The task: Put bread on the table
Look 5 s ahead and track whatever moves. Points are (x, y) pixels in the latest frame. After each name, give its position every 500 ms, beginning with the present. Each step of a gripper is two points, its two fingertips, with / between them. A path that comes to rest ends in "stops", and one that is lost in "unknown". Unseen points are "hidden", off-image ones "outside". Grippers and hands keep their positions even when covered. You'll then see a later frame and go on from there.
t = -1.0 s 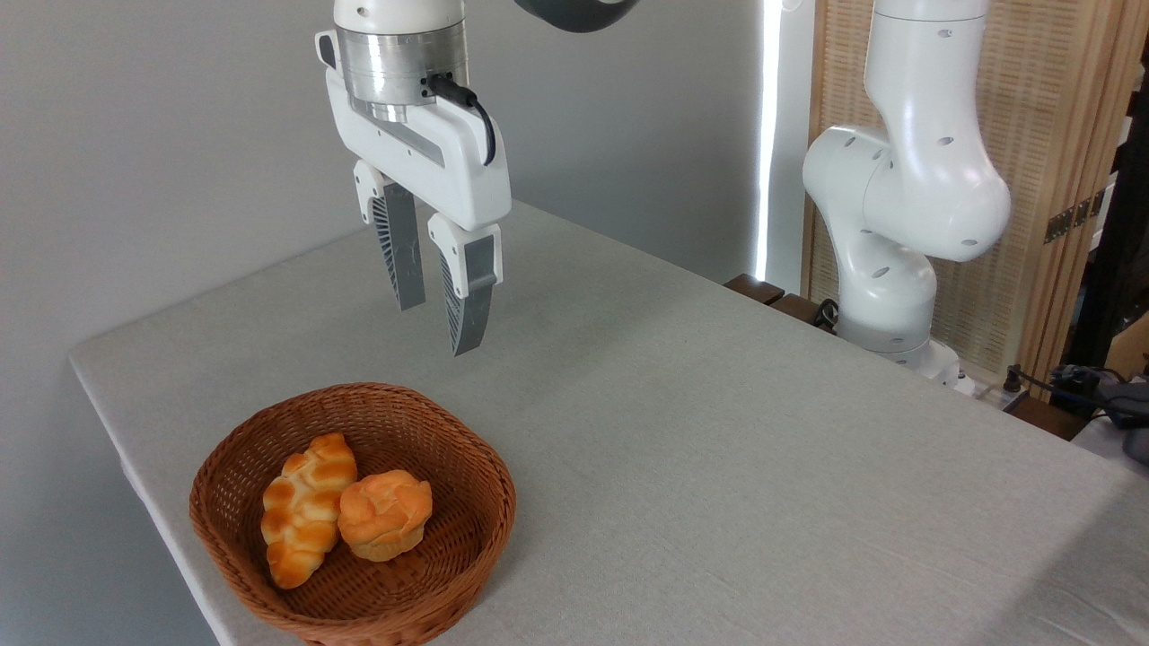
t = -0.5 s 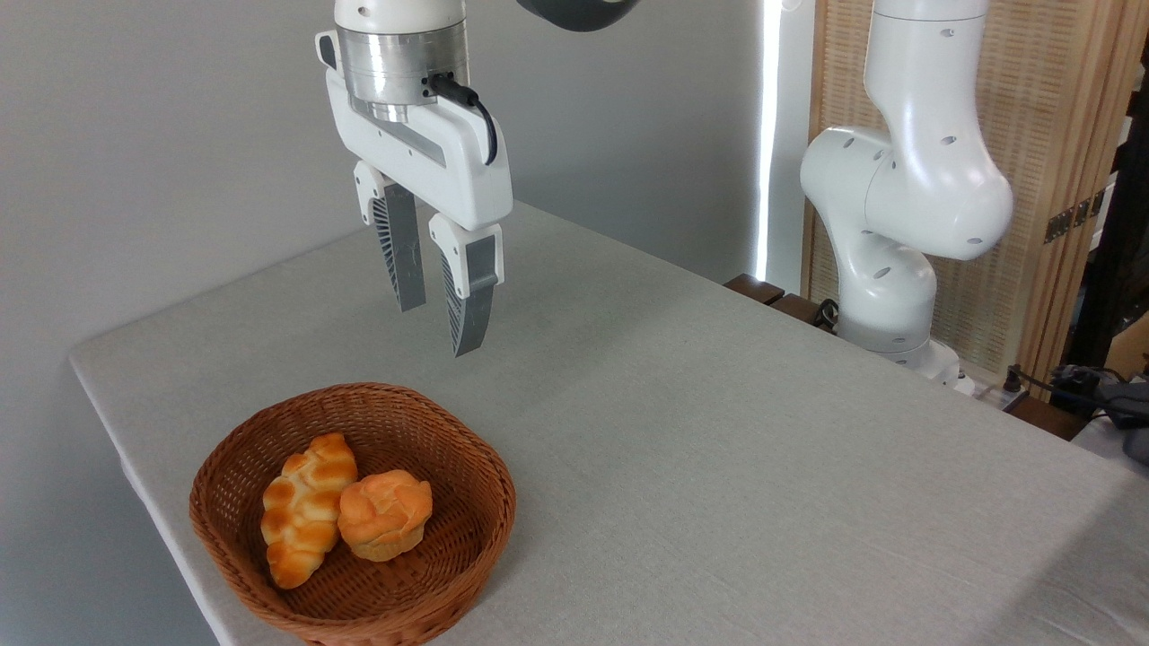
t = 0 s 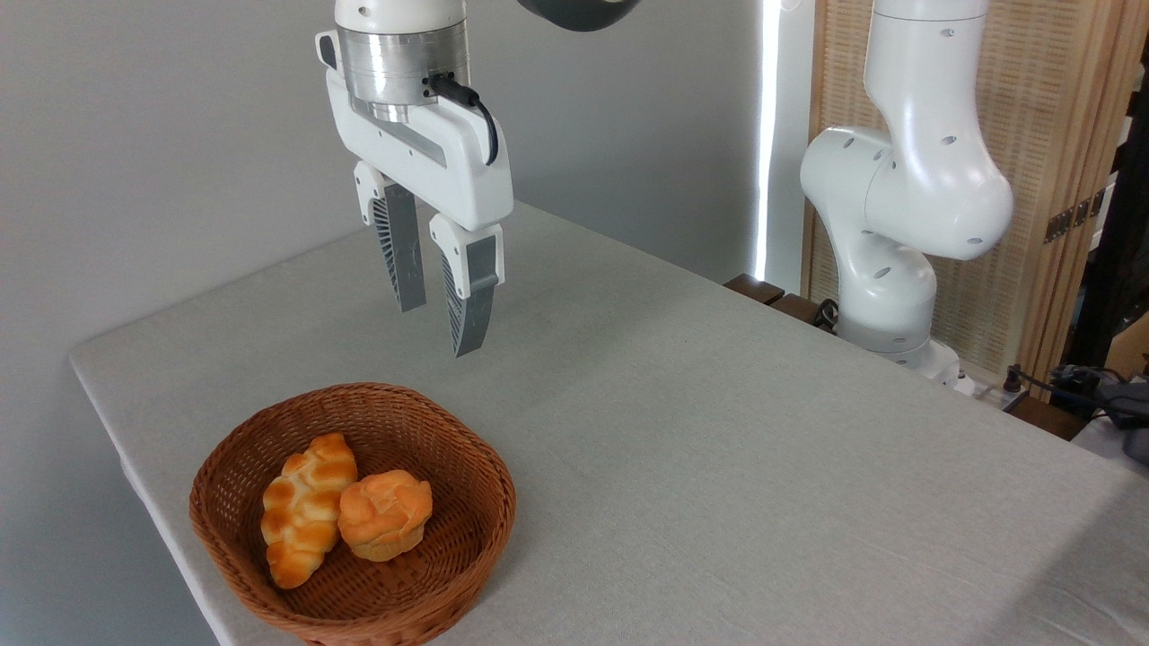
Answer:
round orange muffin bread: (384, 515) (384, 515) (384, 515) (384, 515) (384, 515) (384, 515) (384, 515) (385, 516) (386, 519) (383, 514) (357, 481)
robot gripper: (413, 307)/(469, 352) (413, 307)/(469, 352) (413, 307)/(469, 352) (413, 307)/(469, 352) (390, 348)/(442, 395) (366, 388)/(416, 439) (343, 429)/(390, 483) (354, 478)/(396, 532) (364, 497)/(401, 546) (367, 502)/(391, 532) (341, 463)/(363, 490)

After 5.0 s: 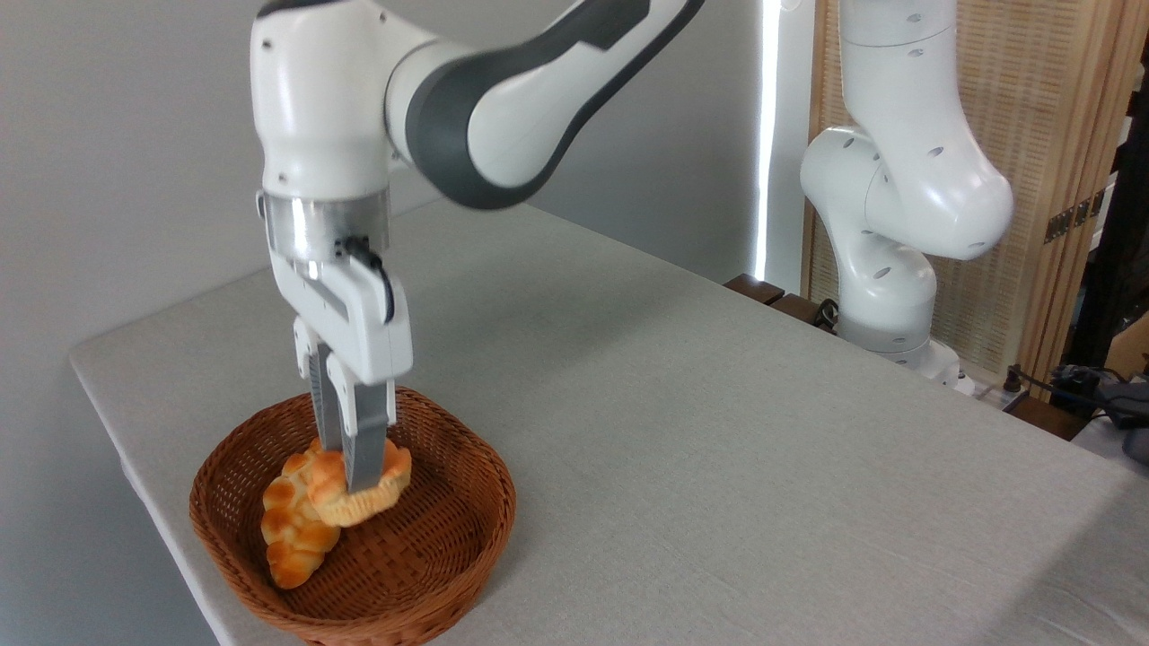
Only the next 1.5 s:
round orange muffin bread: (357, 481) (438, 411) (513, 382) (562, 413)
robot gripper: (341, 463)/(363, 490) (420, 394)/(445, 418) (494, 372)/(522, 391) (501, 365)/(541, 398)

